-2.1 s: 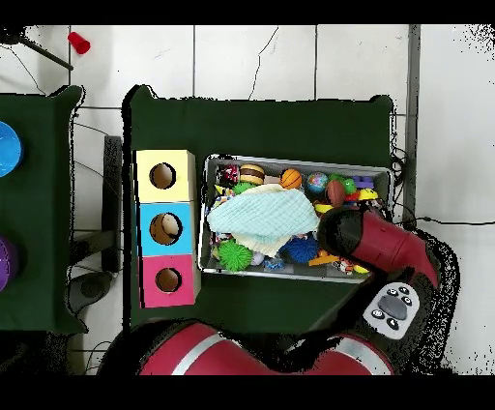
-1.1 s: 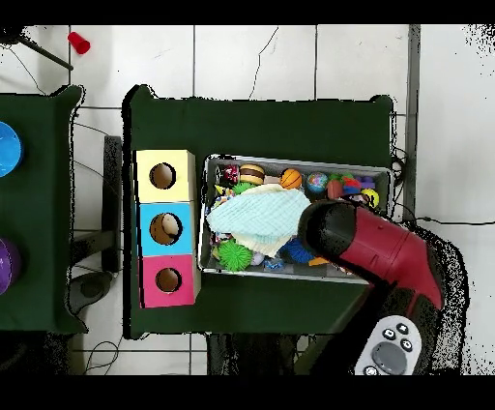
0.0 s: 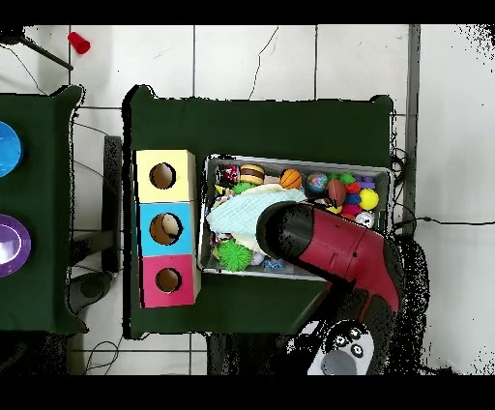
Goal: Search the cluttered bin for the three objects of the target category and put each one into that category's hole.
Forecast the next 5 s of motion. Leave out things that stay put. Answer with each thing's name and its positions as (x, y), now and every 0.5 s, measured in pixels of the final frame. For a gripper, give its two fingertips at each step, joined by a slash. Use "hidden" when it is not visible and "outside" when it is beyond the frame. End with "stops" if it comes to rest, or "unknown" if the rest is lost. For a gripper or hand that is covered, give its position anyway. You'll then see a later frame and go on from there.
gripper: (334, 221)/(334, 221) (337, 223)/(337, 223) (338, 214)/(342, 230) (339, 207)/(344, 223) (345, 209)/(350, 225) (344, 214)/(349, 229) (336, 218)/(341, 232) (331, 220)/(336, 233) (332, 219)/(337, 233) (334, 227)/(334, 228) (330, 224)/(330, 225)

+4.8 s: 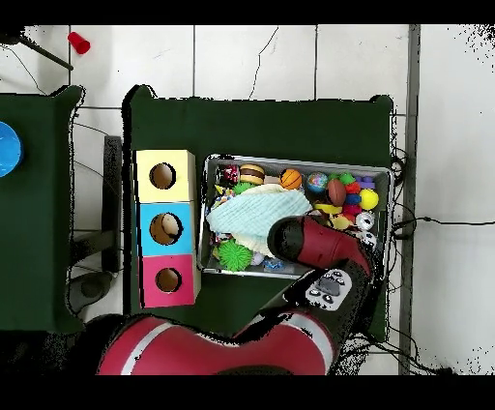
yellow plush duck: (340, 224) (331, 225) (311, 226) (279, 233) (250, 239) (229, 242) (210, 255) (199, 268) (194, 273) (189, 278) (183, 283)
gripper: (331, 224)/(332, 226) (322, 226)/(323, 228) (303, 227)/(303, 229) (270, 235)/(271, 237) (242, 241)/(242, 242) (221, 242)/(222, 244) (203, 257)/(204, 258) (192, 268)/(193, 270) (189, 272)/(189, 274) (183, 277)/(183, 279) (177, 280)/(178, 282)

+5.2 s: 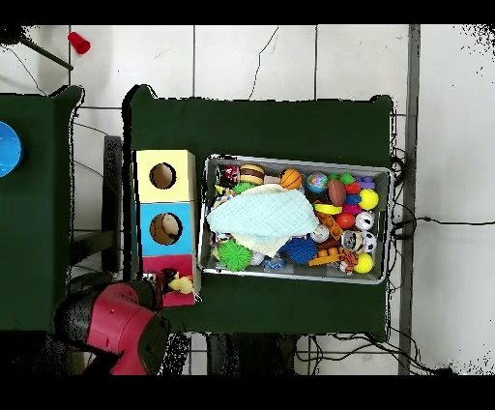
yellow plush duck: (181, 285) (178, 287) (177, 285) (174, 281) (172, 280) (170, 280) (167, 279) (172, 278) (176, 281) stops
gripper: (175, 282)/(175, 284) (172, 284)/(172, 286) (172, 283)/(172, 284) (172, 273)/(172, 285) (171, 272)/(171, 286) (167, 272)/(166, 287) (165, 272)/(164, 287) (170, 271)/(168, 286) (173, 273)/(171, 288) (176, 281)/(176, 283) (176, 281)/(176, 282)

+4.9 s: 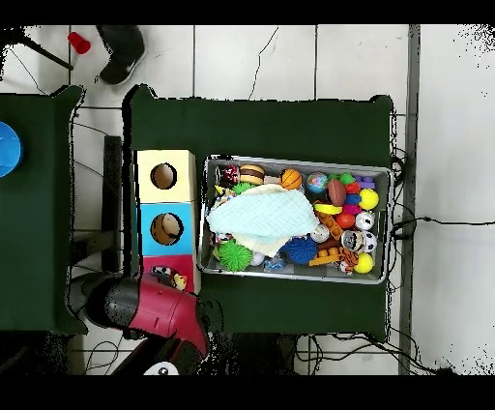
gripper: (176, 281)/(176, 283) (176, 278)/(176, 279) (174, 275)/(173, 277) (173, 275)/(172, 277) (172, 273)/(171, 286) (171, 272)/(171, 286) (170, 272)/(170, 286) (170, 283)/(170, 285) (170, 283)/(170, 284) (167, 279)/(167, 280) (160, 273)/(160, 279)

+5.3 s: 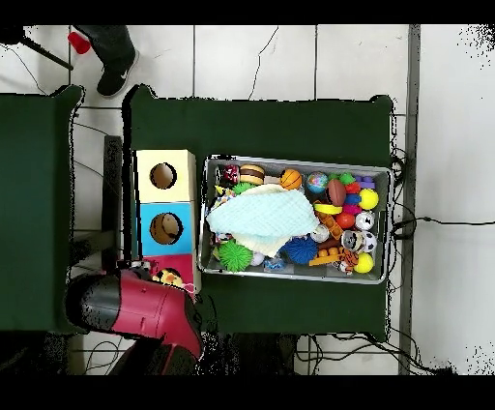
gripper: (157, 267)/(157, 284) (153, 266)/(154, 282) (152, 271)/(153, 285) (161, 287)/(161, 287) (169, 289)/(169, 289) (172, 284)/(172, 284) (171, 280)/(171, 280) (166, 279)/(166, 279) (168, 276)/(168, 276) (212, 267)/(212, 267) (267, 253)/(267, 253)

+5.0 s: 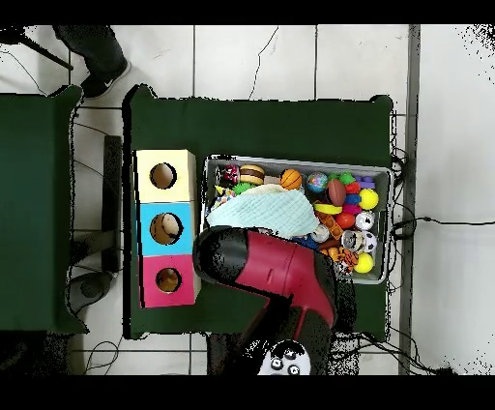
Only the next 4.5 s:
gripper: (271, 252)/(271, 252) (309, 243)/(309, 243) (333, 233)/(333, 233) (341, 216)/(341, 216) (340, 206)/(341, 212) (340, 206)/(341, 223) (341, 214)/(343, 230) (341, 220)/(346, 235) (339, 232)/(344, 247) (331, 240)/(337, 255)

